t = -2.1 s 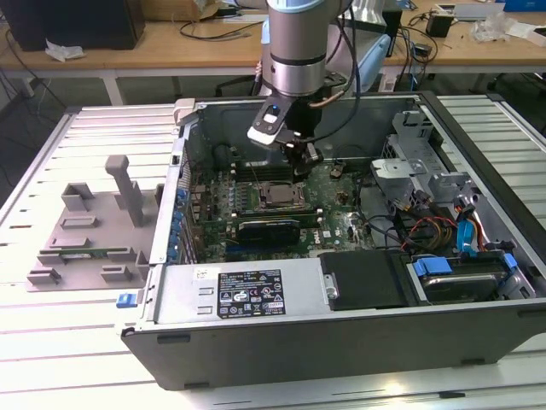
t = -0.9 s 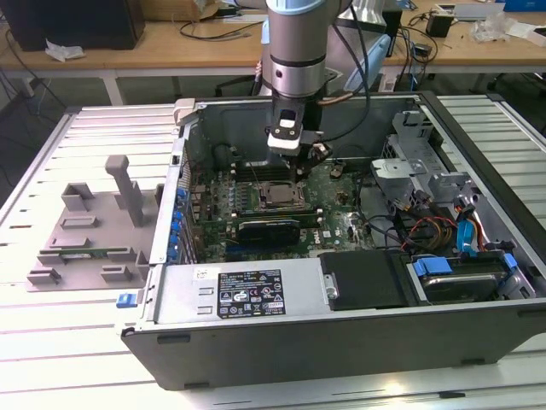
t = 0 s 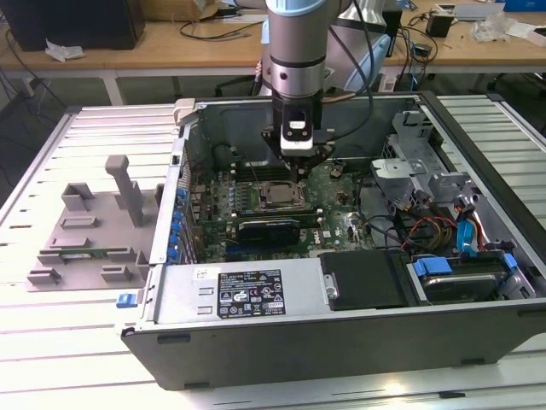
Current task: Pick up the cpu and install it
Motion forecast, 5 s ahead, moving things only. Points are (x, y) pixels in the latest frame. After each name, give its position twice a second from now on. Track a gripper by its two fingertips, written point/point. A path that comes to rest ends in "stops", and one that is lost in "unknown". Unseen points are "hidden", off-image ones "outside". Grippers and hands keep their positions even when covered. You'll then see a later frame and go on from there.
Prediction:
gripper: (297, 181)/(297, 181) (297, 181)/(297, 181) (297, 182)/(297, 182) (297, 184)/(296, 184) (293, 185)/(293, 185) (288, 187)/(287, 187) (285, 187)/(285, 187) (284, 187)/(284, 187) (283, 187)/(283, 187) (283, 188)/(282, 188) (274, 188)/(273, 188)

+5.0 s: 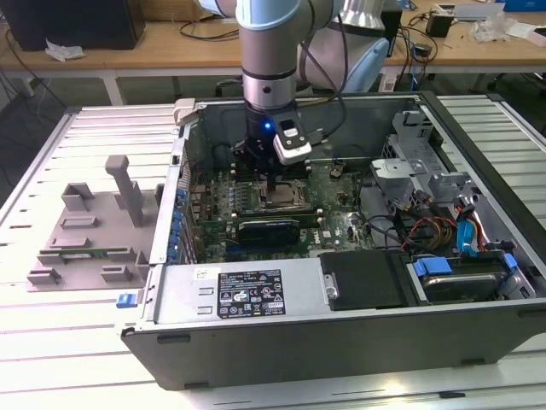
gripper: (274, 188)/(273, 188) (271, 189)/(271, 189) (268, 190)/(268, 190) (263, 191)/(263, 191) (263, 192)/(263, 192) (263, 191)/(263, 191) (264, 189)/(264, 189) (272, 189)/(272, 189) (274, 190)/(274, 190) (276, 191)/(276, 191) (278, 192)/(278, 192)

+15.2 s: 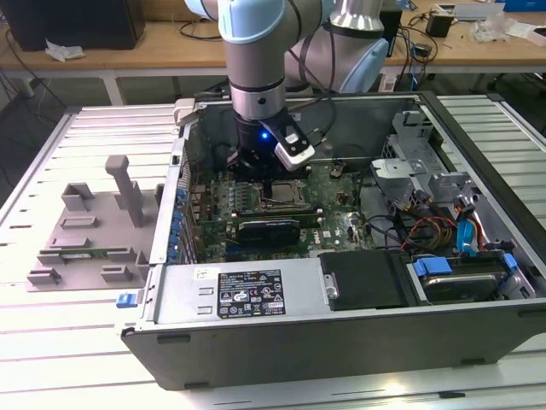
gripper: (268, 194)/(268, 194) (268, 187)/(268, 187) (274, 186)/(274, 186) (282, 185)/(282, 185) (283, 178)/(282, 178) (283, 178)/(282, 178) (283, 178)/(282, 178) (283, 178)/(282, 178) (279, 178)/(278, 178) (264, 179)/(263, 179) (254, 179)/(254, 179)

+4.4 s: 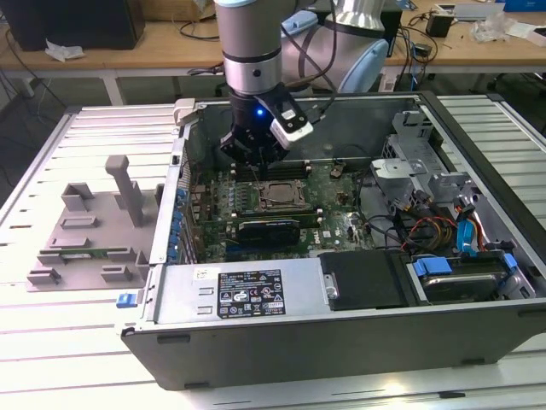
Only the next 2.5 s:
gripper: (265, 178)/(265, 179) (256, 179)/(256, 179) (250, 179)/(250, 179) (249, 179)/(248, 179) (249, 170)/(248, 170) (248, 168)/(248, 168)

